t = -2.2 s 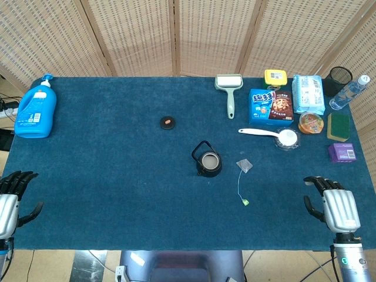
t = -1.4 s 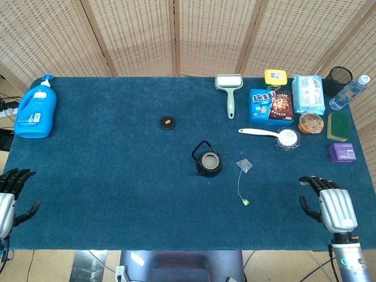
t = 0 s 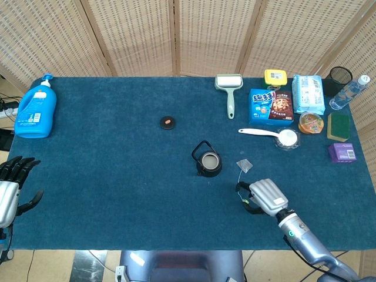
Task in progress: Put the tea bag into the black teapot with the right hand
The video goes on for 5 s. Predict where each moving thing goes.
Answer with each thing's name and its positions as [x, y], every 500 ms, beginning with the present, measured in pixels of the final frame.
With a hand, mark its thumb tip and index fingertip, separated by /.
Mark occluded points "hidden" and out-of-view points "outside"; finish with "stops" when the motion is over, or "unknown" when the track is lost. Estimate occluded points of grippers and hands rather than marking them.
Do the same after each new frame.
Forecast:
right robot hand: [243, 202]/[237, 190] [244, 204]/[239, 195] [243, 207]/[239, 198] [243, 205]/[240, 198] [245, 205]/[243, 198] [245, 205]/[243, 198] [244, 205]/[242, 199] [244, 205]/[242, 199] [244, 204]/[242, 199] [244, 203]/[243, 200] [244, 199]/[242, 197]

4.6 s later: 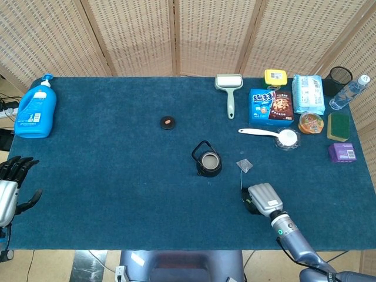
tea bag with string and tag: [244, 167] [244, 167] [243, 167] [232, 180] [226, 184] [219, 172] [213, 171] [200, 167] [204, 167] [216, 152] [213, 157]
left robot hand: [42, 190]/[39, 161] [44, 191]/[42, 162] [47, 193]/[46, 164] [52, 197]/[51, 168] [50, 200]/[50, 172] [46, 202]/[45, 173] [43, 202]/[41, 174] [41, 203]/[39, 175] stops
right robot hand: [245, 203]/[243, 200] [244, 199]/[242, 196] [242, 192]/[240, 189] [239, 181]/[237, 178] [235, 170]/[232, 167] [227, 160]/[225, 157] [222, 150]/[219, 148] [216, 145]/[214, 143] [214, 142]/[212, 139] [214, 141]/[212, 139] [220, 150]/[218, 148]

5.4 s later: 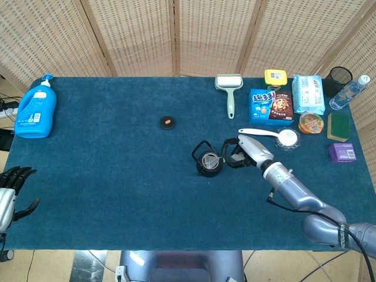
left robot hand: [39, 199]/[37, 170] [37, 194]/[35, 165] [38, 194]/[36, 166] [35, 193]/[33, 163] [34, 193]/[31, 164] [32, 193]/[29, 165] [31, 194]/[27, 166] [32, 195]/[28, 166] [31, 195]/[28, 167] [32, 196]/[29, 167] [39, 198]/[37, 170]
right robot hand: [225, 158]/[223, 155] [239, 175]/[237, 172] [246, 183]/[239, 172] [237, 185]/[224, 168] [230, 177]/[215, 162] [226, 176]/[210, 163] [226, 172]/[212, 159] [224, 174]/[209, 158] [224, 175]/[209, 159] [226, 175]/[211, 160] [236, 174]/[222, 156]

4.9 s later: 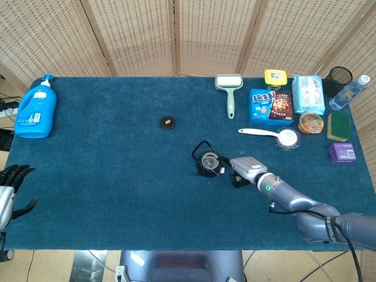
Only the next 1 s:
left robot hand: [37, 197]/[35, 169] [45, 202]/[43, 174] [50, 208]/[48, 180]
right robot hand: [231, 175]/[217, 159] [256, 170]/[243, 146] [298, 177]/[292, 154]

